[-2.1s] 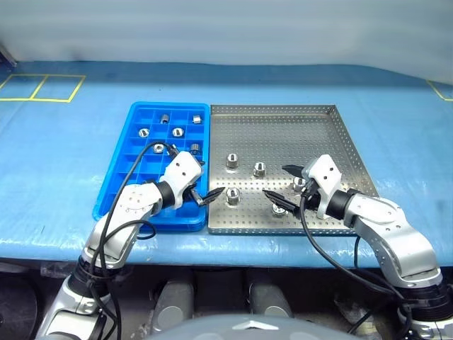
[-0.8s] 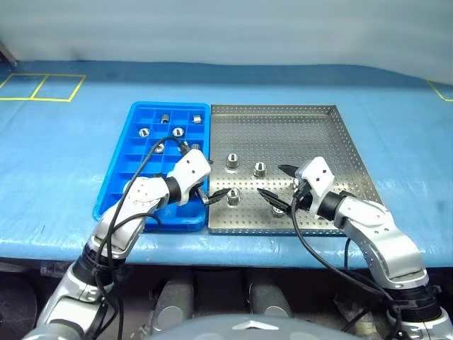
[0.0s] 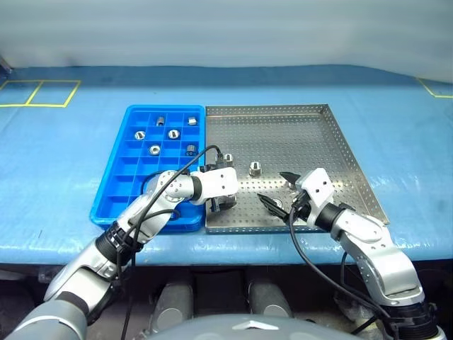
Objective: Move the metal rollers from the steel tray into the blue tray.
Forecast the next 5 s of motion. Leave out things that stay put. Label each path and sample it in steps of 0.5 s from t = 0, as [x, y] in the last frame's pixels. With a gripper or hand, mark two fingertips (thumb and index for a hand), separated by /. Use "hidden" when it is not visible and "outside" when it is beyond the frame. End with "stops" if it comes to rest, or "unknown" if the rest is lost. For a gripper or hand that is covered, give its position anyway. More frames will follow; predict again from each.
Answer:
metal roller: [230, 198] hidden hidden hidden [228, 190] [233, 189] stops
metal roller: [228, 161] [223, 161] [219, 161] [218, 161] hidden [227, 161] [224, 160] [222, 160] [222, 160] hidden hidden
left gripper: [236, 203]/[231, 170] [231, 205]/[229, 175] [223, 203]/[227, 178] [223, 199]/[226, 180] [234, 188]/[228, 177] [231, 192]/[226, 176] [237, 193]/[232, 178] [242, 194]/[238, 180] [243, 190]/[237, 179] [243, 187]/[235, 178] [243, 192]/[235, 180]
right gripper: [257, 194]/[279, 173] [257, 190]/[280, 170] [256, 187]/[281, 168] [255, 187]/[280, 167] [247, 189]/[270, 168] [244, 187]/[265, 166] [248, 188]/[270, 168] [250, 188]/[273, 169] stops

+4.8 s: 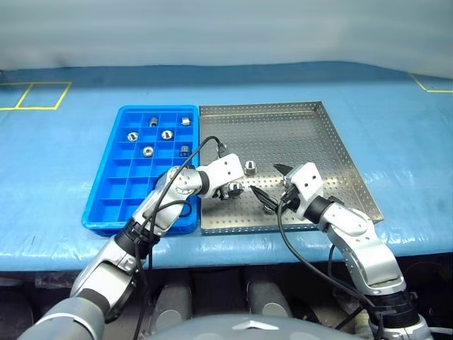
metal roller: [235, 189] [235, 190] [234, 190] [215, 177] hidden hidden hidden [124, 169] [119, 170] stops
metal roller: hidden hidden [222, 160] [223, 161] [228, 161] [231, 161] [229, 161] [225, 161] [224, 164] stops
left gripper: [243, 191]/[234, 179] [242, 194]/[235, 181] [241, 196]/[236, 183] [224, 183]/[215, 170] [177, 168]/[165, 160] [164, 160]/[146, 153] [212, 150]/[190, 139] [238, 156]/[218, 142] [234, 165]/[219, 153] [233, 167]/[220, 156] [228, 159]/[217, 150]
right gripper: [250, 186]/[273, 165] [250, 186]/[274, 165] [251, 186]/[274, 166] [241, 202]/[259, 178] [241, 198]/[258, 175] [247, 186]/[268, 165] [248, 185]/[270, 166] [251, 187]/[274, 168] [254, 189]/[279, 171] [254, 186]/[279, 169] [250, 189]/[274, 171]

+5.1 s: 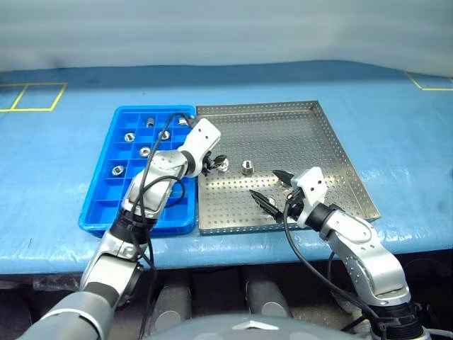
metal roller: [118, 170] [125, 167] [120, 169] [118, 170] [118, 170] [118, 170] hidden [142, 159] [142, 159] [132, 164] [120, 170]
metal roller: [247, 167] [253, 169] [248, 167] [248, 167] [248, 167] [249, 168] [252, 169] [268, 171] [269, 172] [260, 170] [249, 168]
metal roller: [286, 179] hidden [288, 179] [287, 179] [287, 179] [289, 180] [293, 181] [308, 188] [309, 189] [300, 186] [289, 181]
metal roller: hidden [321, 206] hidden hidden hidden hidden [319, 205] [335, 216] [335, 217] hidden hidden
left gripper: [226, 157]/[216, 149] [241, 166]/[224, 151] [240, 169]/[226, 155] [236, 162]/[226, 154] [234, 158]/[225, 150] [221, 151]/[213, 145] [184, 151]/[176, 146] [139, 183]/[129, 178] [149, 177]/[127, 170] [186, 163]/[162, 154] [219, 167]/[199, 155]
right gripper: [249, 190]/[273, 171] [245, 191]/[267, 172] [246, 193]/[269, 174] [246, 191]/[270, 172] [246, 190]/[269, 171] [238, 194]/[259, 172] [219, 207]/[235, 178] [207, 212]/[219, 183] [212, 208]/[226, 182] [229, 206]/[246, 182] [247, 205]/[268, 183]

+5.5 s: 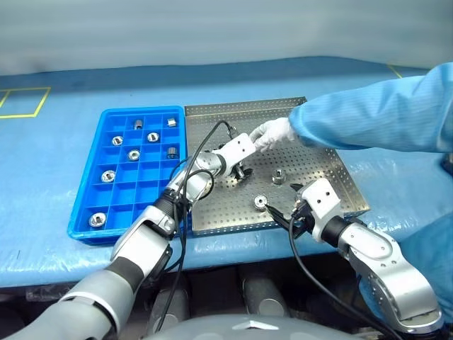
metal roller: [108, 176] [108, 176] [108, 176] [110, 175] [120, 170] [130, 166] [134, 164] [127, 166] [127, 166] [127, 166] [131, 165]
metal roller: [98, 220] [97, 220] [97, 220] [98, 219] hidden hidden hidden [113, 208] stops
metal roller: [239, 166] [237, 163] [234, 160] [224, 156] hidden hidden hidden [145, 187] stops
metal roller: [260, 203] [260, 203] [260, 203] [261, 203] hidden hidden [280, 209] [273, 205] [259, 189] [241, 177] [241, 175]
metal roller: [279, 176] [278, 176] [278, 176] [281, 177] [290, 181] [299, 184] hidden [292, 186] hidden hidden hidden
left gripper: [253, 170]/[235, 155] [250, 168]/[235, 155] [247, 164]/[234, 153] [234, 160]/[221, 150] [218, 160]/[198, 150] [203, 161]/[176, 150] [223, 172]/[197, 152] [256, 200]/[236, 170] [246, 198]/[227, 170] [221, 181]/[198, 159] [211, 178]/[187, 159]
right gripper: [265, 205]/[290, 185] [263, 203]/[286, 183] [261, 202]/[284, 181] [253, 201]/[275, 180] [248, 201]/[269, 180] [242, 202]/[262, 179] [251, 202]/[271, 180] [260, 212]/[282, 192] [261, 208]/[282, 189] [249, 196]/[271, 179] [232, 183]/[252, 167]
gloved hand: [253, 149]/[248, 142] [284, 151]/[279, 146] [321, 154]/[316, 149] [348, 164]/[343, 160] [359, 172]/[354, 167] [370, 180]/[365, 173] [357, 184]/[351, 177] [274, 189]/[267, 181] [282, 195]/[273, 188] [370, 204]/[359, 194] [421, 242]/[412, 232]

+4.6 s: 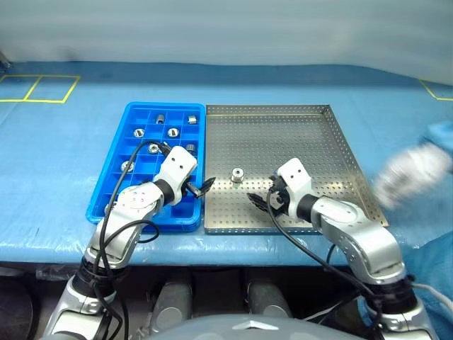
metal roller: [127, 166] [132, 164] [132, 164] [132, 164] [152, 157] [160, 154] [155, 156] [128, 166] stops
metal roller: [112, 208] [115, 207] [115, 207] hidden hidden hidden [136, 194] [112, 208] stops
metal roller: [145, 186] [148, 185] [148, 185] hidden [170, 177] hidden hidden [145, 186] stops
metal roller: [237, 175] [241, 175] [239, 172] [231, 156] [196, 153] hidden hidden [165, 168] stops
metal roller: hidden hidden hidden hidden [321, 198] hidden hidden [296, 183] [288, 180] [256, 182] [258, 182]
metal roller: hidden hidden hidden hidden [345, 229] hidden hidden [320, 211] hidden hidden hidden
left gripper: [216, 178]/[193, 157] [210, 178]/[185, 159] [205, 180]/[181, 161] [194, 181]/[167, 164] [172, 184]/[142, 174] [195, 177]/[167, 165] [238, 172]/[213, 152] [266, 183]/[244, 157] [260, 186]/[238, 160] [254, 184]/[232, 160] [241, 182]/[219, 159]
right gripper: [247, 193]/[269, 177] [229, 181]/[248, 165] [231, 174]/[245, 164] [222, 159]/[236, 149] [189, 158]/[202, 146] [210, 161]/[226, 147] [254, 164]/[274, 150] [285, 181]/[304, 172] [282, 186]/[299, 175] [274, 184]/[292, 173] [246, 179]/[266, 169]
gloved hand: [388, 206]/[377, 195] [429, 251]/[420, 242] [426, 254]/[417, 242] [425, 254]/[416, 242] [441, 281]/[434, 267] [446, 293]/[439, 277] [437, 276]/[429, 260] [375, 197]/[364, 188] [290, 180]/[280, 174] [300, 191]/[287, 183] [436, 253]/[427, 240]

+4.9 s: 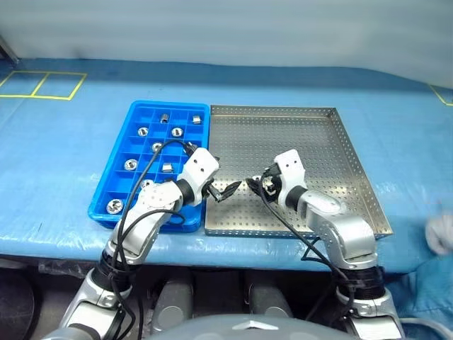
metal roller: [130, 164] [132, 164] [132, 164] [143, 160] [157, 154] [159, 154] [136, 162] [130, 165] [129, 166] [128, 166] [139, 161]
metal roller: [115, 206] [115, 205] hidden hidden hidden [140, 191] [120, 203] [115, 206] [114, 207] [113, 208] [122, 201]
metal roller: [147, 185] [149, 185] hidden hidden [171, 176] hidden [152, 183] [147, 185] [146, 185] [145, 186] hidden
metal roller: [167, 168] [168, 167] hidden hidden [191, 162] [193, 162] [173, 166] [167, 168] [166, 168] [165, 169] hidden
metal roller: [258, 182] [260, 183] [248, 175] [214, 181] [181, 190] [185, 198] hidden [164, 204] [162, 205] [162, 205] [171, 202]
metal roller: hidden hidden hidden hidden [346, 232] [349, 233] [330, 217] [324, 212] [323, 212] [298, 193] [237, 178]
left gripper: [241, 181]/[219, 159] [237, 183]/[215, 160] [212, 182]/[187, 161] [186, 189]/[161, 171] [166, 196]/[140, 181] [206, 181]/[180, 164] [267, 192]/[241, 168] [281, 201]/[258, 175] [289, 208]/[267, 180] [275, 199]/[251, 175] [218, 174]/[192, 158]
right gripper: [246, 179]/[266, 169] [248, 181]/[263, 172] [234, 176]/[250, 167] [200, 185]/[214, 172] [168, 197]/[180, 180] [205, 170]/[224, 151] [280, 186]/[302, 171] [306, 209]/[323, 195] [312, 215]/[325, 201] [291, 198]/[304, 186] [228, 184]/[242, 172]
gloved hand: [437, 252]/[428, 239] [432, 256]/[420, 241] [432, 257]/[422, 241] [441, 270]/[433, 255] [451, 287]/[446, 272] [452, 289]/[448, 275] [442, 259]/[431, 243] outside [430, 244]/[420, 231] [429, 245]/[419, 231] [315, 162]/[304, 154]

